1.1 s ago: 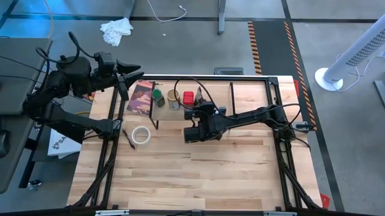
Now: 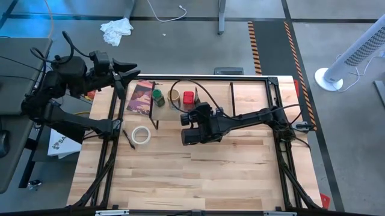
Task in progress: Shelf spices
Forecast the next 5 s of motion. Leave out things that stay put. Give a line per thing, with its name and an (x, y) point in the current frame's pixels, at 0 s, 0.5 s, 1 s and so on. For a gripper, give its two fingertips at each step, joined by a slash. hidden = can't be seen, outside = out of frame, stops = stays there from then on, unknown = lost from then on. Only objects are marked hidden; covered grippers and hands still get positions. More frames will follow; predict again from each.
robot's left gripper: (138, 65)/(141, 70) (136, 64)/(140, 70) (127, 66)/(128, 71) (145, 74)/(146, 78) (160, 98)/(160, 98) (153, 101)/(153, 101) (155, 118)/(155, 118) (155, 132)/(155, 132) (157, 130)/(157, 130) stops
robot's right gripper: (195, 105)/(200, 104) (195, 110)/(201, 109) (216, 117)/(221, 114) (256, 89)/(257, 88) (254, 94)/(254, 94) (242, 93)/(242, 93) (226, 101)/(226, 101) (241, 101)/(241, 101) (245, 104)/(245, 104) (238, 117)/(238, 117) (236, 119)/(236, 119)

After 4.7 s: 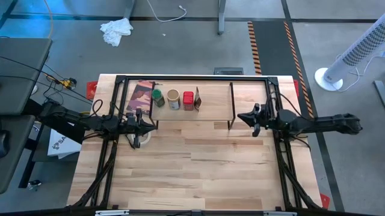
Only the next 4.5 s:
robot's right gripper: (237, 115)/(237, 115) (236, 124)/(236, 124) (237, 123)/(237, 123) (243, 116)/(243, 116) (242, 118)/(242, 118) stops

